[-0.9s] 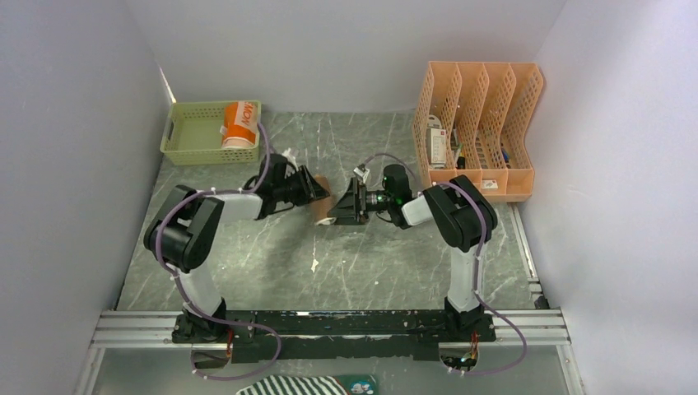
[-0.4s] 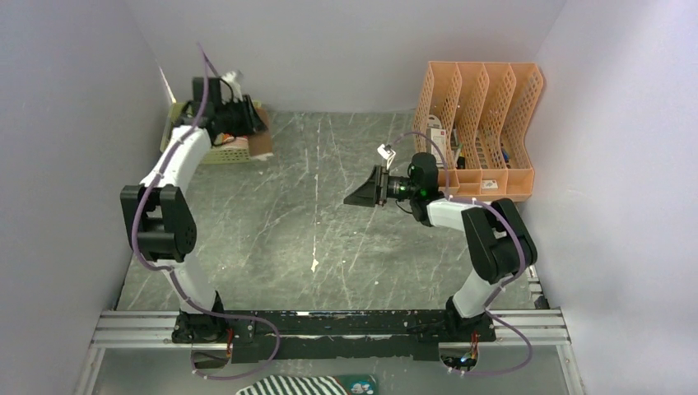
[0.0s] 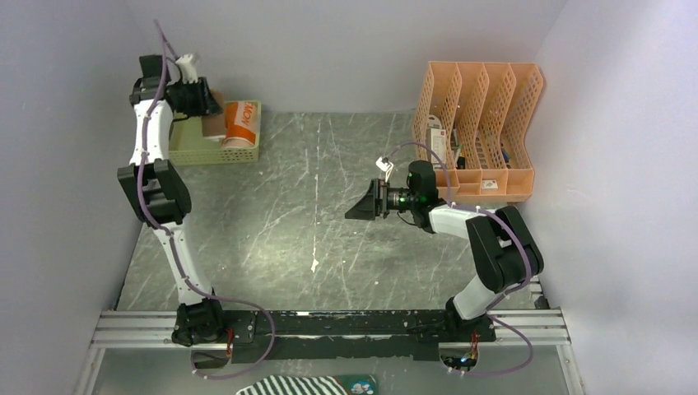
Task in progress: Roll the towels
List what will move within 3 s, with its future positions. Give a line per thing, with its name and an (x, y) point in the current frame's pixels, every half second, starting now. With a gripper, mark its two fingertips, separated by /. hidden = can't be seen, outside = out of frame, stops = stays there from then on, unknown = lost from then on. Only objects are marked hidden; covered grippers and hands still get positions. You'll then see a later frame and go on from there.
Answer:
robot's left gripper: (215, 111)/(223, 110) (205, 126)/(216, 124) (215, 126)/(225, 123) (205, 125)/(224, 121) (171, 87)/(197, 85) (204, 127)/(232, 128) (214, 164)/(241, 165)
robot's right gripper: (345, 215)/(353, 213) (343, 219)/(352, 215) (344, 222)/(354, 218) (340, 223)/(350, 218) (337, 222)/(348, 216) (338, 168)/(358, 161) (354, 158)/(380, 157)

